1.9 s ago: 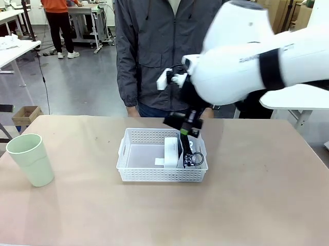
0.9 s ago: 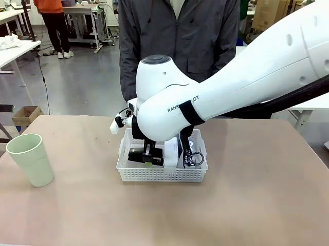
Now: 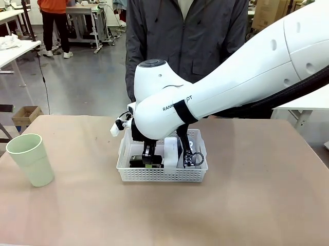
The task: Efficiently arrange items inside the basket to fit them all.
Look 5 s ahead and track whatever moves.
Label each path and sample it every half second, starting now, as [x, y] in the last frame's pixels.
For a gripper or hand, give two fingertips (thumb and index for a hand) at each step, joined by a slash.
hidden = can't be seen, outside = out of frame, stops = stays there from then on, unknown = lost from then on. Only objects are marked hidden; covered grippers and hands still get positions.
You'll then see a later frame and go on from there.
black stapler: [146, 162] [146, 162] [146, 162] [146, 162] [149, 159] [158, 158] stops
hand on the left: [146, 119]/[142, 125] [148, 116]/[144, 122] [150, 116]/[146, 121] [144, 116]/[144, 122] [144, 142]/[144, 154] [147, 147]/[153, 161] [143, 124]/[145, 132] [129, 119]/[126, 125] [125, 121]/[122, 127] [125, 121]/[122, 127] [132, 120]/[129, 127]
hand on the right: [204, 120]/[206, 126] [202, 119]/[205, 126] [180, 115]/[186, 121] [156, 111]/[155, 123] [143, 129]/[148, 149] [141, 131]/[151, 153] [164, 119]/[170, 129] [181, 118]/[184, 124] [183, 120]/[186, 126] [185, 120]/[188, 126] [192, 121]/[195, 127]
robot's left gripper: outside/[12, 108] outside/[12, 108] outside/[12, 107] outside/[12, 107] outside/[12, 107] outside/[12, 108] outside/[12, 108] outside/[12, 108] outside/[12, 108] outside outside
robot's right gripper: [152, 154]/[147, 169] [153, 150]/[148, 166] [173, 126]/[165, 140] [268, 126]/[255, 121] [328, 149]/[327, 126] [319, 146]/[316, 125] stops

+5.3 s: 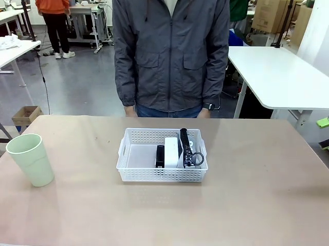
light green plastic cup: [31, 159] [37, 160] [43, 161] [45, 161] [47, 160] [48, 160] [48, 160] [40, 153] [11, 131] [0, 125] [1, 111]
hand on the right: [196, 121]/[199, 128] [200, 121]/[203, 128] [204, 122]/[207, 128] stops
robot's left gripper: outside [17, 185]/[30, 162] [28, 190]/[40, 169] [38, 182]/[48, 163] [50, 177]/[60, 158] [50, 170]/[61, 152] [59, 160]/[60, 159] [51, 163]/[58, 151] [10, 134]/[21, 123] outside outside

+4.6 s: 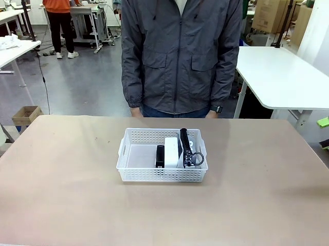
light green plastic cup: [0, 126] [1, 108] [61, 83] [97, 106] [117, 118] [126, 121] [132, 128] [137, 135] [140, 140] [141, 145] [143, 150]
robot's left gripper: outside outside [64, 73]/[68, 87] [109, 101]/[98, 112] [135, 114]/[117, 119] [145, 123]/[127, 126] [143, 123]/[124, 126] [153, 133]/[131, 135] [154, 136]/[132, 138] [154, 146]/[133, 147] [155, 150]/[134, 150]

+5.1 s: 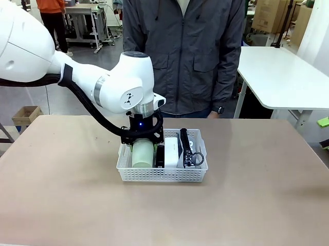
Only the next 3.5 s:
robot's left gripper: [154, 150]/[134, 150] [155, 150]/[133, 151] [155, 147]/[132, 147] [155, 135]/[130, 137] [101, 104]/[89, 122] [14, 100]/[23, 124] outside/[6, 138] outside/[3, 132]

